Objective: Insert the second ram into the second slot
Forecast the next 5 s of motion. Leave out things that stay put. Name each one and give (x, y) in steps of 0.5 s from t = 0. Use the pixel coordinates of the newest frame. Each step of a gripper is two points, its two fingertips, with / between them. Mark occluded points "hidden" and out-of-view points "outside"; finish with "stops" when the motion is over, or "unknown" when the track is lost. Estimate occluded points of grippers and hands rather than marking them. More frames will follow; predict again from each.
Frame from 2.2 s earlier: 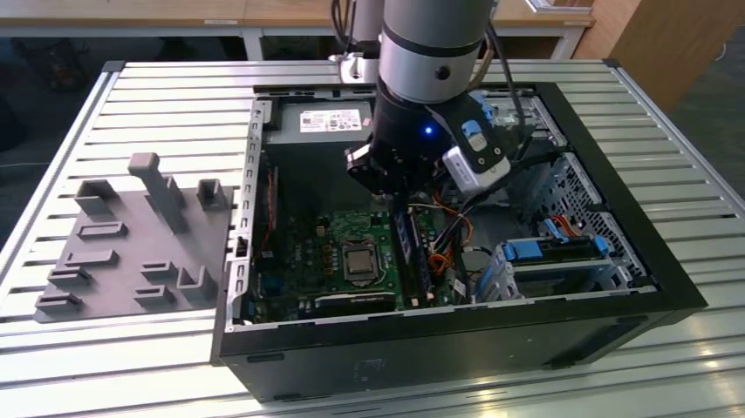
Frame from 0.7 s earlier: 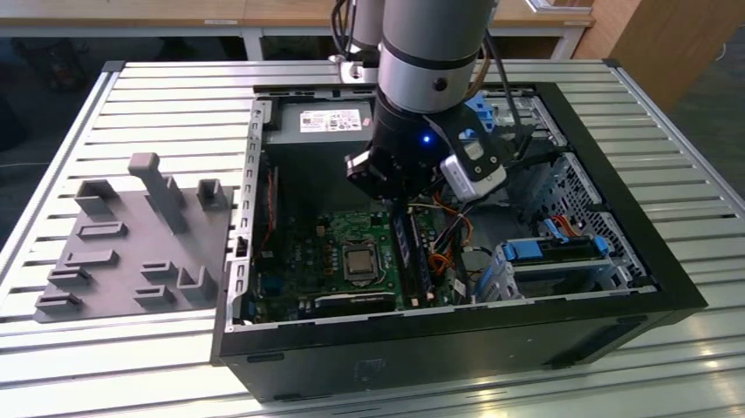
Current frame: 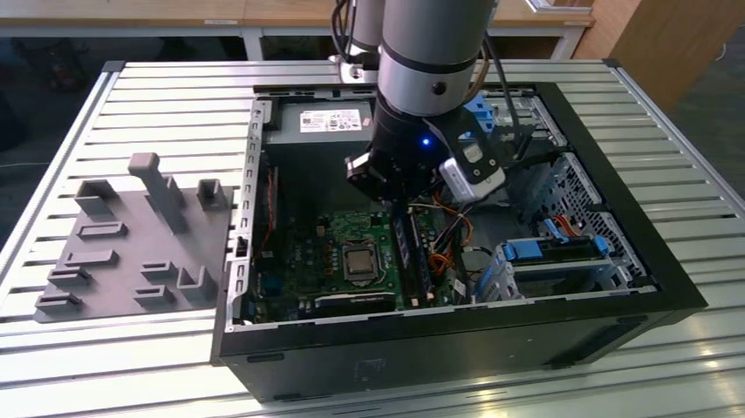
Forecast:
gripper: (399, 213)/(396, 214) (399, 214)/(396, 214) (399, 215)/(396, 215) (399, 217)/(396, 217) (398, 221)/(395, 221) (399, 222)/(396, 222) (398, 225)/(395, 225) (399, 227)/(397, 227) stops

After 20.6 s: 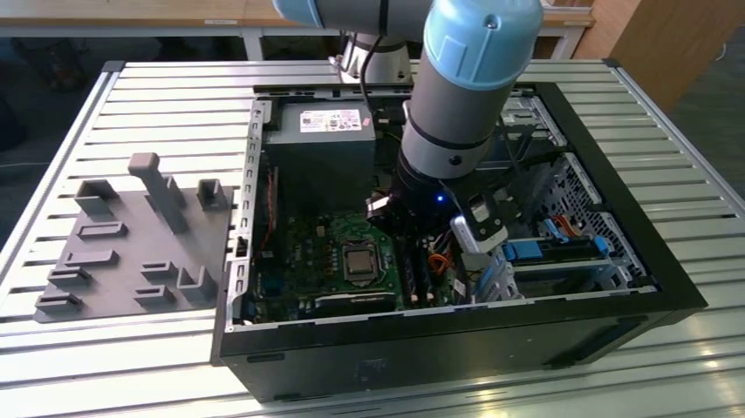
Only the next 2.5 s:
gripper: (408, 247)/(408, 247) (409, 246)/(408, 246) (410, 239)/(409, 239) (410, 236)/(410, 236) stops

